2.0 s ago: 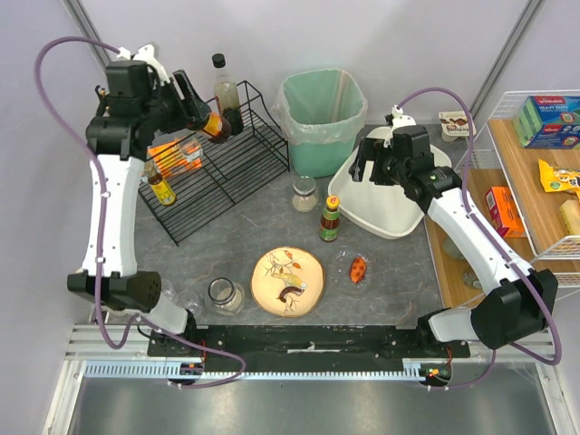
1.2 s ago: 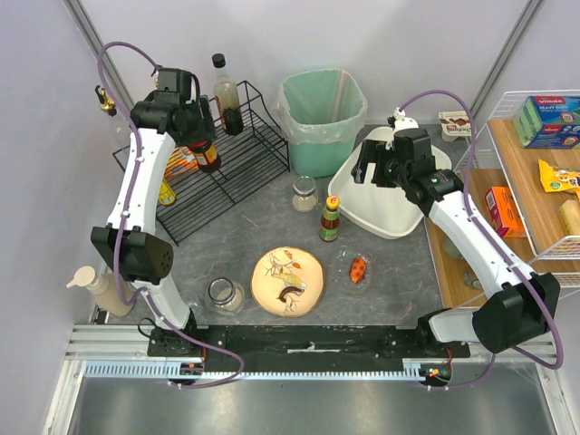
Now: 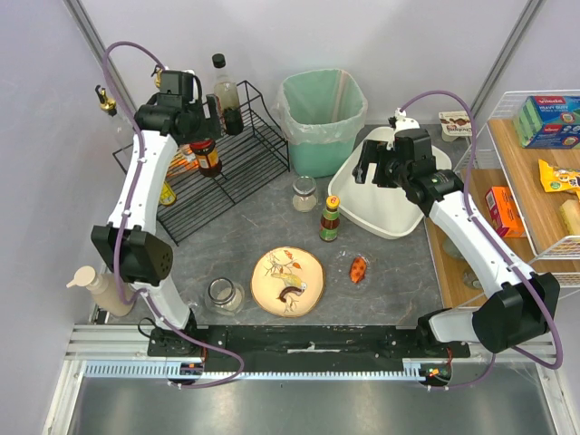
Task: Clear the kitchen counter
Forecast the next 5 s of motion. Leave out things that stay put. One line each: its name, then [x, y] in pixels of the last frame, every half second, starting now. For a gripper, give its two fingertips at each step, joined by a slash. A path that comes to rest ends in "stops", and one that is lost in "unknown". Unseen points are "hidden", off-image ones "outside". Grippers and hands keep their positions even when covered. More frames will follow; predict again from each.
yellow-capped sauce bottle with green label: [330, 219] [330, 219] [330, 219] [330, 219] [330, 219] [328, 214] [322, 200] [316, 185] [273, 130] [246, 119] [245, 123]
robot's left gripper: [188, 140]/[217, 135] [194, 122]/[226, 120] [291, 164]/[311, 177] [328, 185]/[347, 199] [330, 193]/[347, 203] [332, 201]/[348, 211] [337, 201]/[345, 207] [320, 179]/[329, 185] [272, 110]/[284, 113] [238, 99]/[250, 99] [238, 104]/[249, 104]

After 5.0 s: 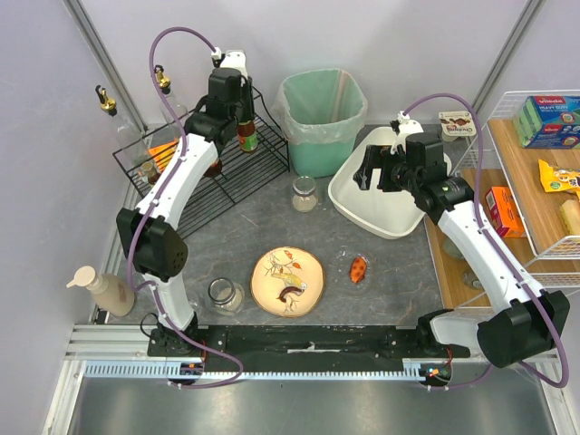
wide glass jar with metal rim: [225, 295] [225, 295] [225, 295] [225, 295] [225, 295] [225, 295] [224, 294] [222, 293] [218, 273] [211, 250] [202, 238]
robot's left gripper: [238, 104]/[249, 104] [227, 100]/[254, 98] [224, 97]/[254, 95] [215, 91]/[249, 90] [180, 137]/[216, 139] [182, 176]/[216, 182] [179, 189]/[213, 196] [180, 187]/[214, 194] [185, 185]/[217, 191] [178, 186]/[211, 191] [171, 184]/[204, 190]
robot's right gripper: [355, 176]/[385, 175] [355, 176]/[385, 175] [356, 176]/[385, 174] [329, 193]/[355, 182] [258, 270]/[269, 240] [232, 310]/[236, 276] [228, 314]/[231, 283] [224, 307]/[228, 279] [225, 280]/[239, 256] [209, 250]/[226, 229] [204, 239]/[222, 220]

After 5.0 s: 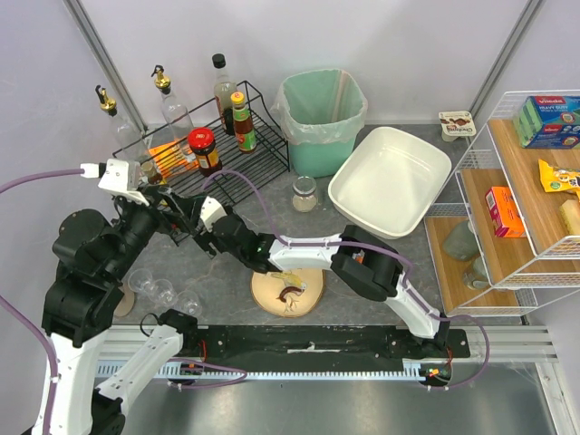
wide glass jar with metal rim: [201, 237] hidden hidden hidden hidden hidden hidden [197, 219] [197, 219] [196, 219] [193, 216]
robot's right gripper: [204, 238]/[222, 219] [201, 227]/[220, 209] [195, 224]/[215, 207] [191, 220]/[212, 205] [187, 220]/[211, 202] [187, 222]/[209, 204] [189, 227]/[211, 207] [200, 229]/[217, 213] [208, 222]/[210, 220] [205, 221]/[207, 219] [200, 222]/[202, 220]

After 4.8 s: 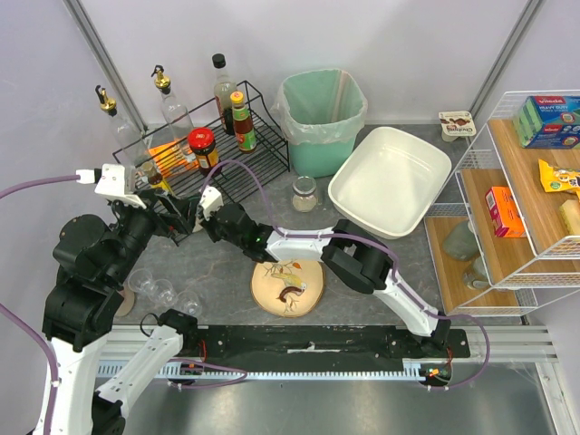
wide glass jar with metal rim: [194, 217] [190, 212] [187, 208] stops
small glass jar of pale seasoning: [304, 194] [304, 194] [304, 194] [304, 194] hidden hidden hidden hidden [272, 208] [254, 206] [247, 199]
robot's left gripper: [164, 187]/[199, 191] [164, 187]/[199, 191] [164, 187]/[199, 191] [169, 188]/[203, 193] [180, 193]/[212, 199] stops
robot's right gripper: [201, 221]/[203, 219] [200, 224]/[203, 221] [198, 224]/[210, 214] [227, 221]/[252, 201] [290, 195]/[319, 186] [295, 197]/[323, 191] [289, 196]/[317, 192] [288, 197]/[313, 193] [259, 220]/[279, 206] [244, 208]/[264, 193] [239, 208]/[259, 192]

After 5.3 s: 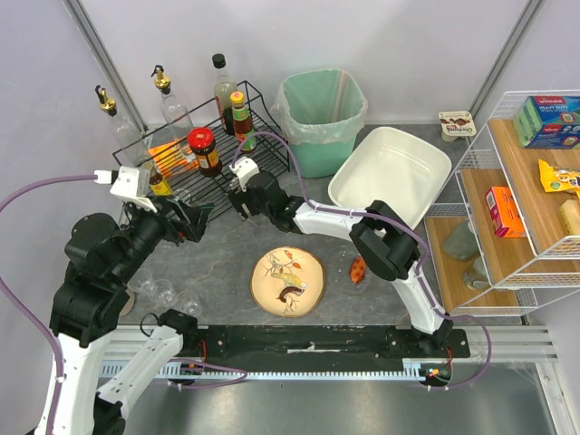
small glass jar of pale seasoning: [245, 197] [243, 192] [242, 189] [240, 184] [240, 181] [239, 179] [239, 179] [239, 176] stops
robot's left gripper: [180, 195]/[212, 201] [180, 195]/[212, 201] [180, 196]/[212, 202] [181, 197]/[212, 202] [181, 197]/[213, 202] [180, 198]/[212, 203] [180, 198]/[211, 203] [180, 198]/[211, 204] [180, 198]/[212, 204] [199, 208]/[227, 216] [236, 259]/[256, 257]
robot's right gripper: [238, 204]/[258, 188] [238, 196]/[258, 181] [235, 192]/[256, 179] [235, 187]/[256, 174] [233, 189]/[256, 173] [243, 193]/[261, 180] [245, 185]/[252, 180] [246, 182]/[252, 179] [247, 188]/[259, 182] [277, 215]/[300, 205] [305, 239]/[329, 232]

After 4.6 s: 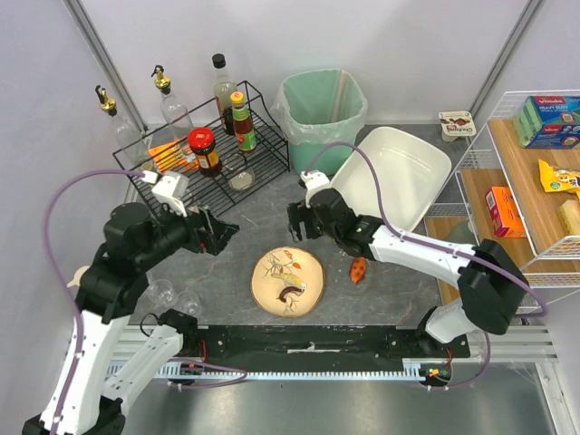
beige bird-patterned plate: [287, 282] [287, 282] [287, 282] [290, 282] [295, 279] [290, 268] [285, 253] [288, 239] [286, 236] [283, 240] [271, 216]
robot's left gripper: [212, 217]/[238, 225] [238, 263]/[258, 259] [249, 276]/[264, 271] [259, 279]/[267, 276] [268, 273]/[268, 273] [257, 264]/[257, 264] [256, 247]/[256, 247] [257, 236]/[257, 236] [256, 234]/[256, 234] [241, 229]/[258, 224] [202, 213]/[227, 209]
robot's right gripper: [290, 226]/[314, 216] [306, 239]/[330, 233] [308, 249]/[331, 243] [305, 253]/[327, 247] [304, 254]/[326, 248] [304, 253]/[328, 249] [307, 251]/[329, 251] [313, 237]/[320, 239] [313, 238]/[317, 239] [311, 237]/[311, 237] [301, 222]/[301, 222]

